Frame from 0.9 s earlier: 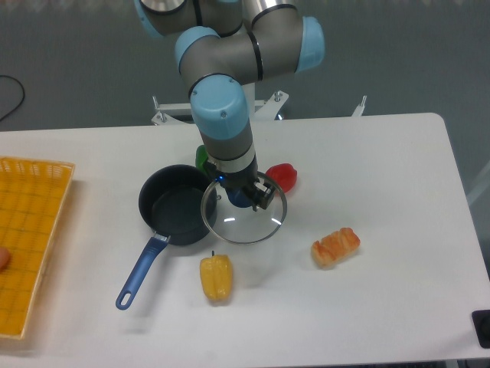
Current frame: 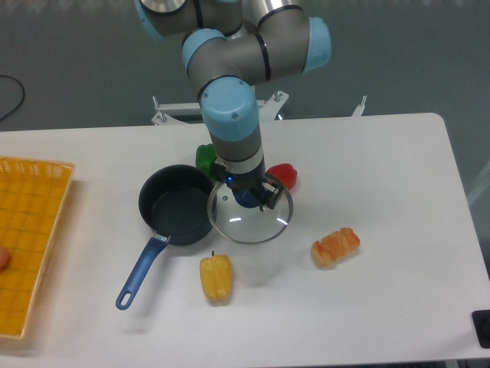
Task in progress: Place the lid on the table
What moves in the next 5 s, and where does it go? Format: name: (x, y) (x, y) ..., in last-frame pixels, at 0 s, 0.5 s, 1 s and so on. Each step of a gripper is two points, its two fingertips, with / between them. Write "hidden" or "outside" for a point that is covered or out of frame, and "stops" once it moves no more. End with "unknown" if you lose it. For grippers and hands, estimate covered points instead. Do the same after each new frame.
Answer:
glass lid with blue knob: (250, 209) (262, 213) (276, 219) (272, 226) (265, 229) (259, 230) (257, 229) (256, 228) (256, 228) stops
gripper: (261, 206)/(238, 194) (271, 209)/(248, 197) (290, 214)/(265, 203) (287, 222)/(262, 212) (279, 227)/(255, 217) (271, 228)/(249, 218) (268, 227)/(246, 217) (268, 226)/(246, 215) (268, 227)/(246, 216) (269, 232)/(247, 221) (269, 232)/(247, 221)

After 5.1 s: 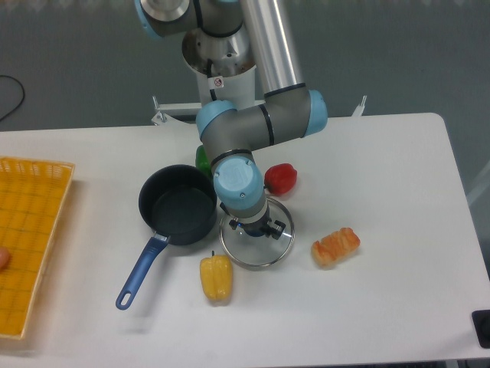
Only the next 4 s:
gripper: (268, 232)/(247, 221) (268, 234)/(247, 223) (268, 234)/(247, 223) (267, 235)/(246, 224) (266, 235)/(245, 224) (268, 235)/(246, 223) (269, 237)/(245, 224) (275, 239)/(242, 222) (294, 239)/(259, 219)

